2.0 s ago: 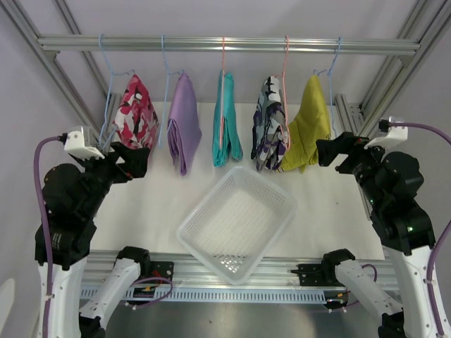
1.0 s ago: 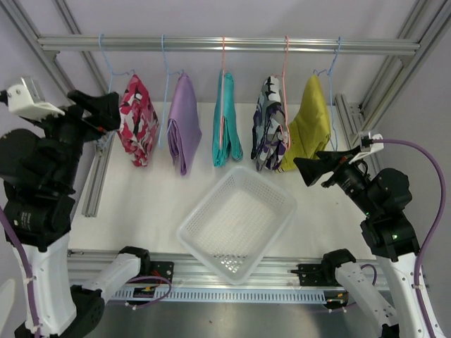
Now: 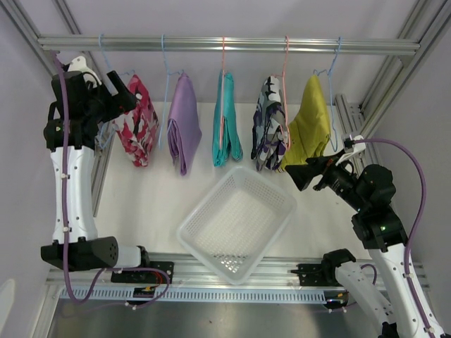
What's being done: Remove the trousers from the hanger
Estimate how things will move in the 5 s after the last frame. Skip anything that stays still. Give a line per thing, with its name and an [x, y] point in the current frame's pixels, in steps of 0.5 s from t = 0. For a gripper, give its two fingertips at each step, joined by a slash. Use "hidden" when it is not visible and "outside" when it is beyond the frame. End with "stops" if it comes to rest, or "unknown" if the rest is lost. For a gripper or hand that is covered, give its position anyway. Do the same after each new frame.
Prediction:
pink camouflage trousers: [137, 121] [137, 121] [139, 120] [144, 119] [146, 120] [145, 121] [144, 121] [147, 120] [145, 122] [152, 121] [148, 128]
light blue wire hanger: [113, 99] [114, 98] [116, 98] [119, 97] [121, 98] [122, 98] [124, 97] [128, 96] [128, 96] [131, 96] [128, 96]
left gripper: [111, 72]/[136, 102] [103, 76]/[140, 98] [113, 86]/[140, 97] [135, 96]/[138, 98] [138, 95]/[140, 98] [120, 84]/[139, 95] [102, 75]/[135, 93] [130, 93]/[133, 95] [134, 95]/[137, 97] [138, 95]/[140, 97] [134, 92]/[136, 94]

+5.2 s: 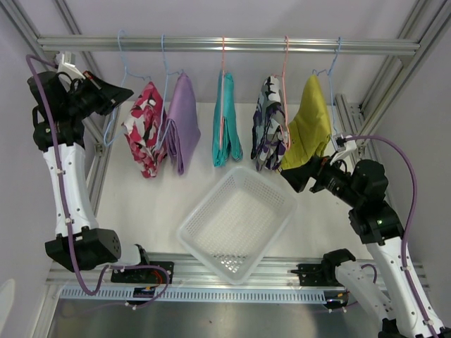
pink camouflage trousers: [146, 130] [138, 133] [136, 142] [139, 134] [141, 130] [144, 133] [147, 152] [153, 195] [153, 207] stops
light blue wire hanger: [126, 96] [120, 94] [116, 97] [118, 92] [118, 94] [114, 109] [115, 136] [125, 187] [129, 199] [132, 198] [133, 198]
left gripper: [132, 90]/[134, 93] [125, 87]/[127, 89] [118, 87]/[121, 89] [119, 82]/[121, 85] [117, 86]/[120, 89] [113, 104]/[116, 107] [111, 108]/[115, 111] [113, 88]/[118, 92] [120, 90]/[128, 102] [129, 99]/[140, 123] [136, 117]/[149, 142]
right gripper: [280, 172]/[313, 156] [283, 174]/[315, 160] [285, 177]/[318, 165] [284, 177]/[316, 163] [283, 176]/[315, 161] [283, 177]/[316, 162] [279, 163]/[312, 147] [267, 125]/[298, 107] [244, 127]/[271, 111] [218, 144]/[241, 131] [201, 173]/[219, 161]

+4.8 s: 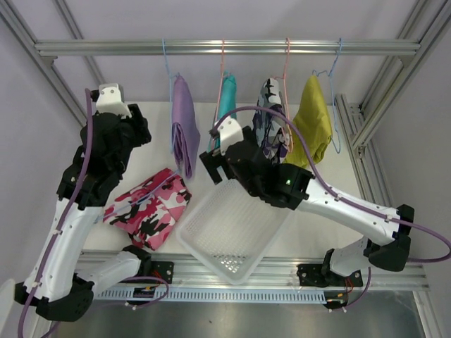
pink camouflage trousers: [150, 208] [150, 208] [150, 208] [150, 208] [150, 208] [150, 209] [149, 210] [148, 209] [148, 208] [151, 209] [166, 207]
light blue wire hanger: [133, 198] [133, 198] [133, 198] [133, 198] [133, 198] [134, 194] [138, 189] [142, 185] [148, 180] [154, 179] [172, 178]
lilac trousers on blue hanger: [185, 126] [186, 126] [185, 126] [185, 126] [185, 126] [185, 126] [185, 126] [185, 128] [183, 134] [182, 140] [176, 133]
left gripper: [135, 105]/[149, 137] [134, 136]/[147, 151] [119, 153]/[134, 157] [101, 160]/[118, 156] [99, 162]/[116, 156] [99, 162]/[116, 156] [99, 161]/[116, 156] [97, 161]/[116, 154] [97, 162]/[116, 155] [99, 162]/[122, 155] [116, 157]/[146, 158]
right gripper: [200, 156]/[220, 144] [194, 204]/[207, 178] [172, 224]/[178, 183] [151, 210]/[155, 186] [143, 204]/[148, 191] [140, 192]/[143, 188] [139, 187]/[141, 184] [140, 179]/[142, 176] [142, 165]/[143, 162] [150, 158]/[152, 155] [175, 152]/[177, 149]

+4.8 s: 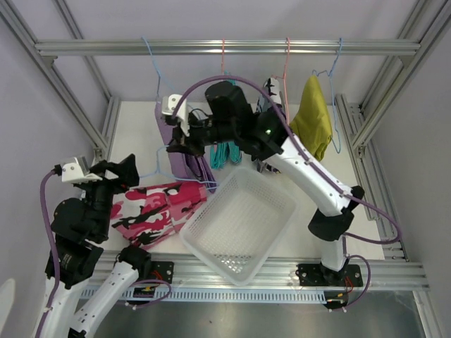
pink camouflage trousers: [156, 211] [179, 203] [183, 204] [201, 201] [210, 200] [213, 201] [217, 202] [217, 200] [220, 189] [209, 180] [199, 175]
light blue wire hanger: [163, 177] [182, 180] [188, 180] [203, 180] [211, 180] [213, 182] [215, 184] [213, 181] [208, 167] [193, 155] [176, 152]
white perforated plastic basket: [239, 225] [251, 227] [255, 228] [266, 230] [272, 231] [272, 232] stops
lilac trousers on blue hanger: [183, 146] [167, 119] [171, 121] [167, 118] [167, 117] [175, 125] [172, 123] [175, 125] [176, 124] [172, 123] [175, 124]
left gripper: [103, 161]/[133, 155] [135, 154]/[164, 162] [151, 159]/[178, 171] [168, 167]/[189, 181] [185, 175]/[199, 189] [197, 185]/[201, 191] [205, 192]/[206, 195] [206, 187]/[208, 190] [204, 175]/[206, 177] [192, 163]/[193, 166] [176, 160]/[177, 162]
right gripper: [166, 150]/[168, 147] [187, 154]/[188, 151] [197, 156]/[198, 153] [214, 154]/[215, 151] [225, 152]/[226, 148] [231, 149]/[233, 146] [233, 156]/[234, 146] [231, 173]/[230, 144] [241, 173]/[254, 142] [246, 194]/[261, 171] [247, 215]/[257, 198]

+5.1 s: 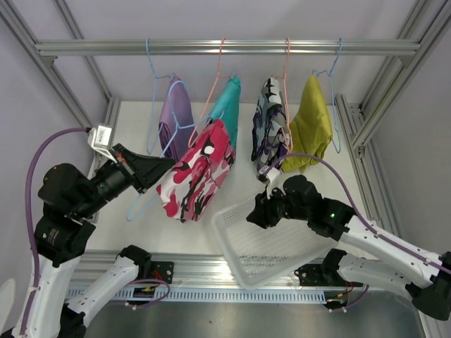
pink camouflage trousers: [197, 174] [192, 174] [183, 172] [184, 175] [179, 172] [182, 167] [189, 159] [195, 159] stops
light blue wire hanger: [174, 151] [167, 152] [160, 151] [159, 153] [153, 148] [156, 139] [167, 120] [174, 121] stops
white perforated plastic basket: [276, 233] [275, 233] [272, 230] [263, 223] stops
teal trousers on pink hanger: [223, 121] [223, 121] [222, 118] [223, 118] [221, 115] [223, 111] [230, 108] [228, 106] stops
left gripper: [173, 159]/[175, 162] [166, 158]/[167, 162] [161, 159]/[162, 162] [159, 159]/[161, 163] [153, 155]/[155, 158] [157, 145]/[159, 148] [172, 123]/[174, 126] [178, 124]/[181, 127] stops
right gripper: [247, 218]/[256, 202] [234, 222]/[236, 201] [223, 213]/[222, 191] [215, 199]/[215, 177] [209, 200]/[211, 178] [207, 206]/[209, 186] [206, 200]/[210, 181] [197, 182]/[204, 168] [187, 178]/[198, 168] [186, 173]/[198, 164] [188, 155]/[201, 149]

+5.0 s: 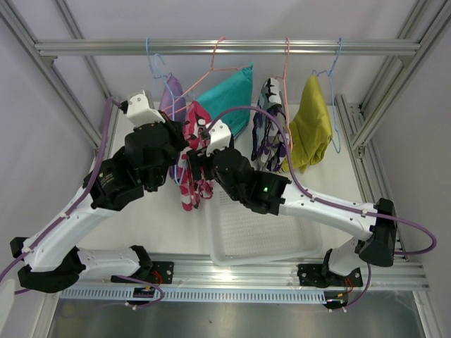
pink camouflage trousers: [196, 156] [197, 156] [197, 156] [201, 160] [203, 165] [224, 167] [257, 174] [290, 180] [304, 203] [281, 215] [254, 218]
light blue wire hanger: [177, 120] [178, 120] [178, 123] [178, 129] [176, 132] [181, 133] [180, 140] [178, 146] [171, 146] [166, 148] [163, 148]
teal trousers on pink hanger: [225, 105] [224, 105] [226, 105] [225, 108] [218, 116] [215, 116] [214, 117] [214, 118] [213, 119] [216, 120] [217, 122]
left gripper: [180, 123]/[182, 126] [182, 123]/[184, 126] [179, 127]/[181, 130] [177, 131]/[179, 133] [175, 134]/[177, 136] [171, 142]/[174, 144] [166, 143]/[169, 145] [162, 144]/[164, 146] [154, 146]/[157, 147] [148, 148]/[151, 149] [144, 148]/[147, 149]
right gripper: [188, 154]/[201, 148] [193, 155]/[198, 150] [195, 155]/[199, 151] [204, 152]/[208, 148] [212, 143]/[216, 139] [241, 145]/[245, 140] [275, 155]/[279, 151] [308, 165]/[312, 161] [322, 186]/[325, 182] [282, 198]/[288, 192] [236, 208]/[249, 200]

